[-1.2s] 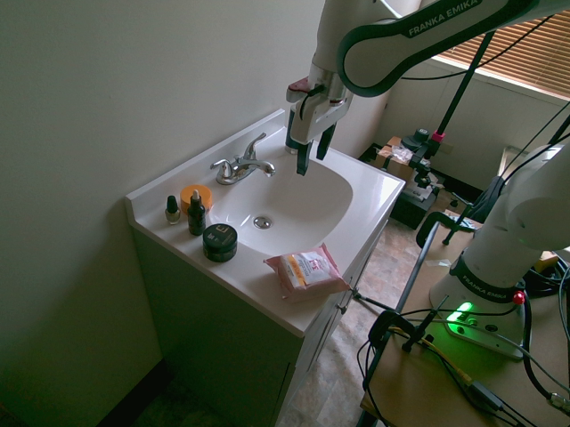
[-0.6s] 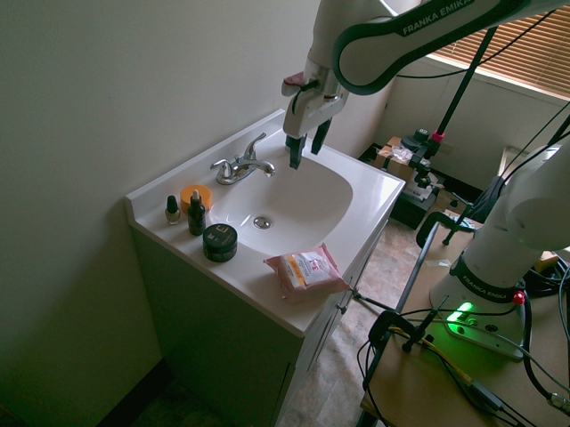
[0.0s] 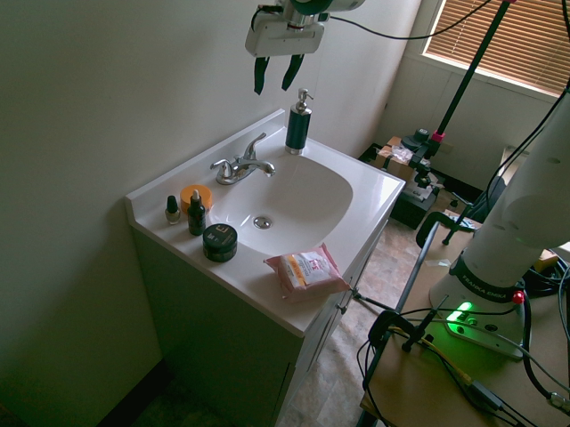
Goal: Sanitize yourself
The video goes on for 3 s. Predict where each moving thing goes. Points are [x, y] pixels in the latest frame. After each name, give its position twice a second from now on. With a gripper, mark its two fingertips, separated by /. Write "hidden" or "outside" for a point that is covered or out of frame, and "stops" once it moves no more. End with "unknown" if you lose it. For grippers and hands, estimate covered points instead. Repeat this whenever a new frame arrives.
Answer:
robot gripper: [258, 94]/[284, 90] [275, 84]/[294, 84] [289, 85]/[299, 85] [296, 90]/[302, 91] [302, 95]/[305, 96] [300, 93]/[303, 94] [297, 123]/[300, 122]

